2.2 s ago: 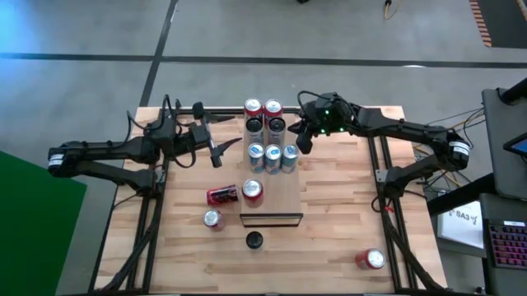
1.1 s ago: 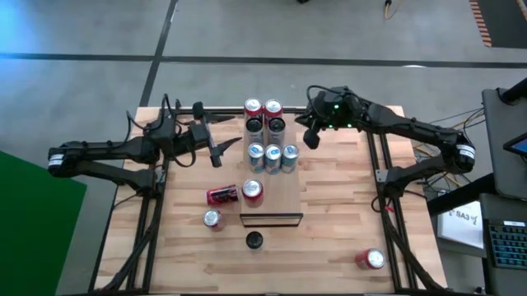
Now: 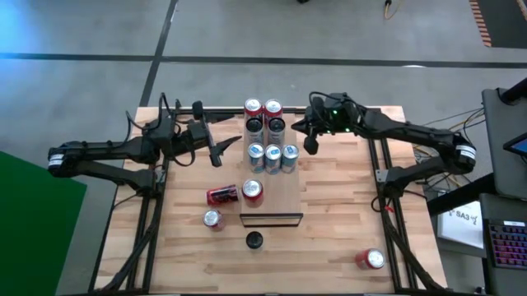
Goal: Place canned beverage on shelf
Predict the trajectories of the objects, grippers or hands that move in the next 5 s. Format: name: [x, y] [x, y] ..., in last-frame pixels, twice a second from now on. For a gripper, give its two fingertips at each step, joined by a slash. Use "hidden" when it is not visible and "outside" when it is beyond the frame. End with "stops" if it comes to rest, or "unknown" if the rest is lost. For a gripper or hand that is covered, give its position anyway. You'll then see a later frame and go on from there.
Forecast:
robot's right gripper: [291, 127]/[291, 127] [285, 128]/[285, 128] [283, 129]/[283, 129] [283, 129]/[283, 129] [282, 128]/[282, 128] [284, 128]/[284, 128] [284, 130]/[284, 130] [283, 128]/[283, 128] [284, 130]/[284, 130] [285, 133]/[285, 133] [281, 133]/[281, 133]

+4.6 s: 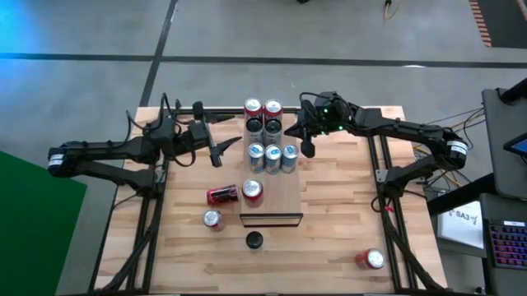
robot's left gripper: [235, 117]/[241, 135] [235, 117]/[241, 135] [236, 118]/[241, 136] [226, 128]/[232, 143] [210, 153]/[216, 167] [203, 189]/[207, 204] [205, 201]/[210, 217] [204, 201]/[209, 224] [206, 204]/[210, 226] [209, 207]/[213, 228] [211, 210]/[213, 226]
robot's right gripper: [284, 133]/[284, 133] [281, 133]/[281, 133] [286, 130]/[286, 130] [295, 133]/[295, 133] [296, 147]/[296, 147] [296, 156]/[296, 156] [302, 163]/[302, 163] stops

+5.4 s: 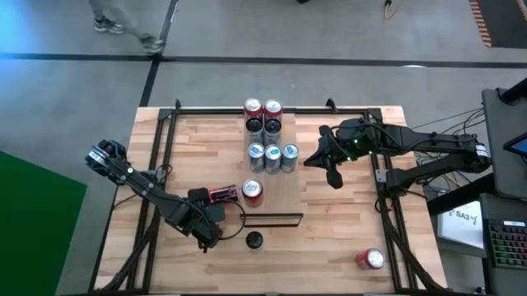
pink can with silver lid: [215, 222] [216, 228] [216, 225] [216, 223] [216, 220] [216, 217] [217, 217] [215, 216] [208, 208] [210, 200] [223, 191]
robot's left gripper: [211, 211]/[213, 225] [210, 210]/[212, 224] [210, 208]/[212, 221] [212, 206]/[215, 223] [206, 203]/[214, 221] [215, 205]/[224, 222] [218, 206]/[225, 220] [217, 206]/[224, 222] [209, 195]/[217, 213] [206, 184]/[214, 206] [230, 175]/[234, 198]

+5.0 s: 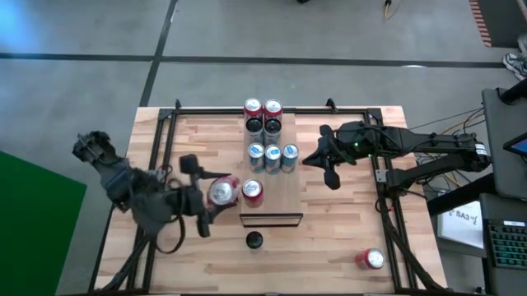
pink can with silver lid: [223, 191] [255, 167] [282, 173] [288, 176] [289, 178] [291, 178] stops
robot's left gripper: [230, 175]/[234, 198] [264, 158]/[263, 182] [290, 160]/[289, 183] [299, 167]/[298, 190] stops
robot's right gripper: [302, 163]/[302, 163] [311, 164]/[311, 164] [318, 165]/[318, 165] [315, 178]/[315, 178] [313, 174]/[313, 171] [309, 189]/[303, 165] [300, 195]/[292, 170] [293, 196]/[285, 172] stops

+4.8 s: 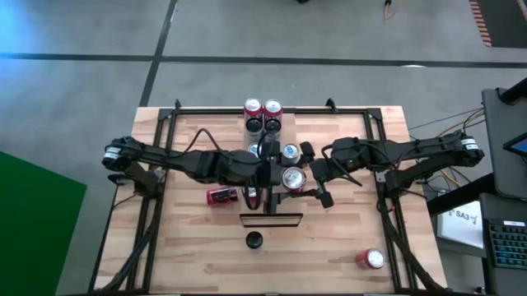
robot's left gripper: [301, 167]/[300, 189] [301, 169]/[300, 191] [299, 166]/[297, 195] [280, 158]/[278, 187] [255, 151]/[255, 180] [247, 151]/[246, 180] stops
robot's right gripper: [291, 194]/[285, 175] [291, 193]/[285, 175] [292, 195]/[286, 177] [293, 202]/[286, 184] [293, 206]/[288, 189] [289, 200]/[286, 183] [290, 200]/[288, 183] [290, 200]/[290, 183] [287, 196]/[289, 179] [283, 195]/[286, 178] [282, 197]/[286, 178]

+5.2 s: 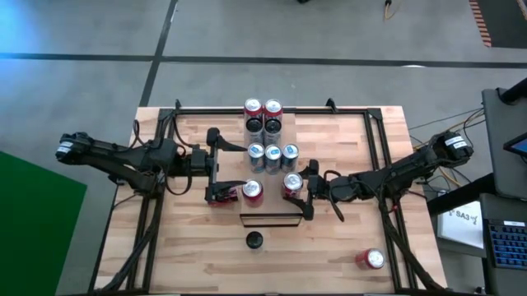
robot's right gripper: [282, 197]/[286, 177] [283, 195]/[287, 175] [284, 193]/[287, 171] [284, 192]/[285, 169] [302, 185]/[301, 176] [309, 191]/[309, 191] [303, 197]/[303, 197] [295, 196]/[295, 196] [284, 190]/[284, 190] [289, 188]/[289, 188] [306, 181]/[306, 181]

